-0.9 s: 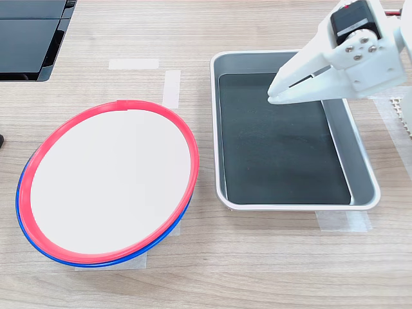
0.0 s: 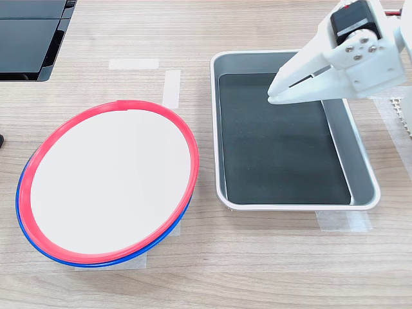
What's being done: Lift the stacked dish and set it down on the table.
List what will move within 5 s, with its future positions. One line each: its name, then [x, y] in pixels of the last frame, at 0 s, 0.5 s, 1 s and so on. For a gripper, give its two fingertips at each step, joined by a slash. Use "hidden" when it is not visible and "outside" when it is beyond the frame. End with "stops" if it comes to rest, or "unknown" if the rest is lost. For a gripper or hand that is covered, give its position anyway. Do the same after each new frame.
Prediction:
red-rimmed white bowl: [109, 182] [109, 182] [109, 182] [107, 182] [103, 182] [98, 179] [87, 126] [118, 55] [127, 47] [127, 55] [127, 63]
white robot gripper: [269, 94]/[269, 100] [271, 101]/[272, 107] [227, 101]/[244, 106] [193, 116]/[217, 118] [173, 143]/[196, 141] [172, 145]/[187, 149] [168, 93]/[184, 102] [178, 33]/[187, 54] [181, 30]/[191, 49] [183, 40]/[195, 54] [184, 51]/[198, 60]

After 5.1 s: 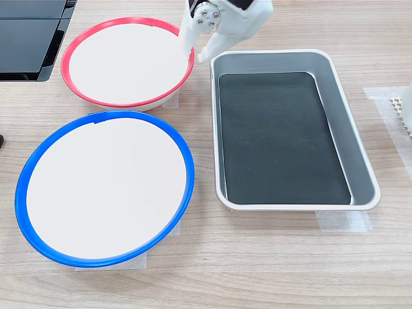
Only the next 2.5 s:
white robot gripper: [185, 53]/[199, 61] [222, 31]/[227, 38] [249, 86]/[248, 93] [269, 100]/[269, 107] stops

